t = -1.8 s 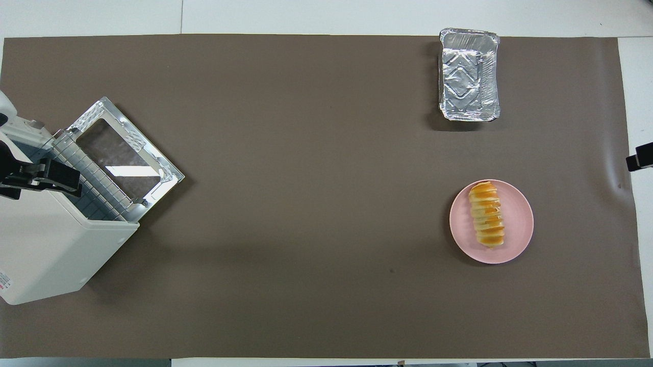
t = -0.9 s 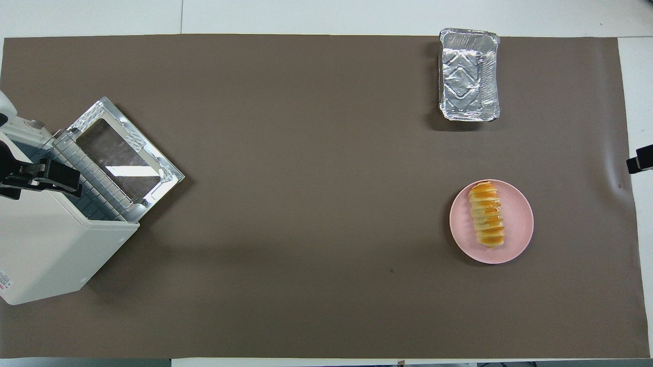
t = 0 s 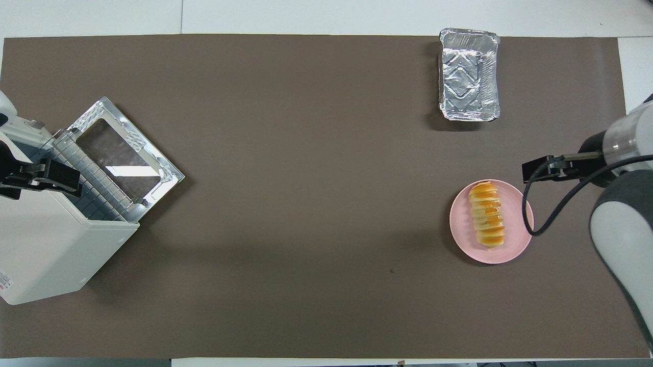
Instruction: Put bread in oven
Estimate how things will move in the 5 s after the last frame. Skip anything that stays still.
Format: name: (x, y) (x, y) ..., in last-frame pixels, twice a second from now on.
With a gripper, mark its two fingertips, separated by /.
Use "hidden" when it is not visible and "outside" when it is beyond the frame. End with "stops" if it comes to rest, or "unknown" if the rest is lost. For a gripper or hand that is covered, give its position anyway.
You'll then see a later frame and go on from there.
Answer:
golden bread roll: (487, 214) (487, 214) (487, 214) (487, 214) (487, 214) (488, 213) (490, 211) (499, 202) (514, 168) (516, 118) (502, 91)
robot's right gripper: (584, 174)/(532, 177) (530, 186)/(484, 187) (507, 185)/(467, 191) (514, 182)/(477, 190) (510, 181)/(473, 189) (500, 181)/(466, 190) (488, 184)/(476, 187) (490, 183)/(487, 184) (522, 132)/(518, 132) (516, 78)/(512, 79) (502, 66)/(498, 67)

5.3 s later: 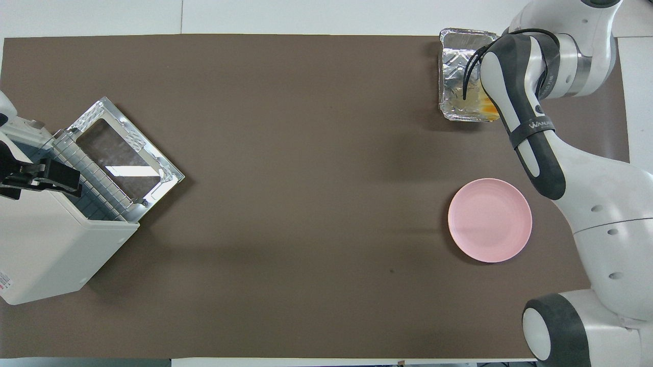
golden bread roll: (493, 85) (480, 80) (473, 79) (466, 77) (462, 76) (462, 76) (462, 77) (456, 82) (455, 89) (389, 96) (329, 132)
aluminium foil tray: (469, 75) (469, 75) (469, 75) (469, 75) (469, 75) (469, 75) (469, 76) (463, 80) (460, 87) (392, 92) (330, 129)
robot's right gripper: (494, 61)/(490, 62) (484, 56)/(480, 56) (480, 46)/(477, 47) (473, 47)/(466, 48) (484, 45)/(451, 52) (513, 55)/(477, 63) (505, 75)/(483, 81) (486, 78)/(486, 79) (485, 81)/(484, 82) (421, 91)/(421, 91) (345, 130)/(344, 130)

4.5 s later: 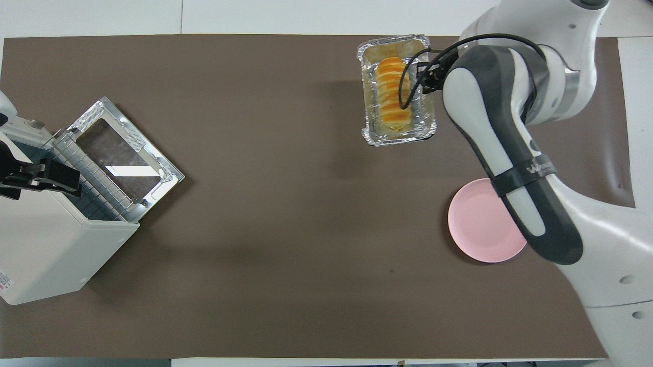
golden bread roll: (393, 94) (333, 130) (296, 154) (297, 159) (298, 164) stops
aluminium foil tray: (397, 90) (334, 127) (295, 152) (297, 158) (298, 164) stops
robot's left gripper: (75, 190)/(16, 193) (75, 190)/(16, 193) (75, 190)/(16, 193) (75, 190)/(16, 193) (75, 190)/(16, 193) (75, 190)/(16, 193) (75, 190)/(16, 193) (75, 190)/(16, 193) (111, 180)/(54, 179) (270, 167)/(222, 168) (334, 158)/(295, 160)
robot's right gripper: (429, 89)/(429, 89) (349, 128)/(348, 128) (323, 159)/(322, 159) (334, 164)/(315, 162) (383, 141)/(346, 135) (531, 117)/(489, 117) (594, 130)/(545, 136) (642, 177)/(588, 182) outside/(605, 186) outside/(608, 190) outside/(618, 185)

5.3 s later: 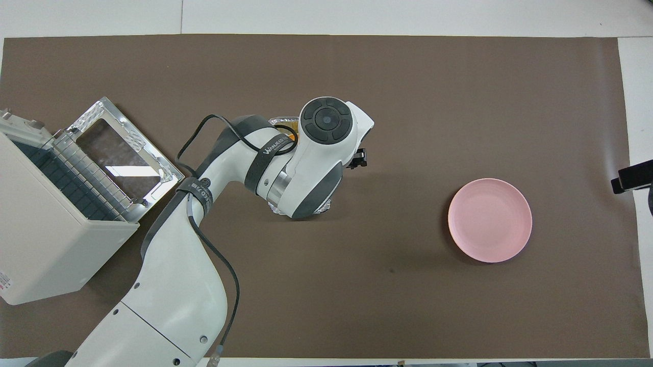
golden bread roll: (298, 165) (299, 165) (292, 162) (242, 149) (137, 146) (94, 162) (80, 177) (72, 182) (70, 179) (66, 175) (65, 174)
aluminium foil tray: (298, 165) (299, 166) (291, 164) (241, 151) (133, 148) (88, 162) (76, 176) (68, 180) (66, 177) (63, 171) (62, 170)
robot's left gripper: (348, 162)/(311, 165) (342, 165)/(317, 168) (326, 169)/(326, 169) (265, 131)/(264, 132) (130, 117)/(130, 117) (118, 142)/(118, 142) (99, 157)/(99, 158) (92, 162)/(91, 163) (91, 154)/(68, 166) (81, 107)/(30, 124) (83, 131)/(25, 135)

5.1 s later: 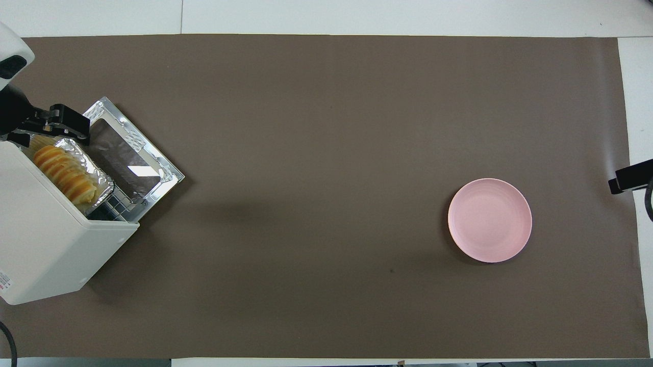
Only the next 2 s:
robot's left gripper: (83, 138)/(25, 140) (70, 164)/(11, 163) (76, 178)/(16, 175) stops

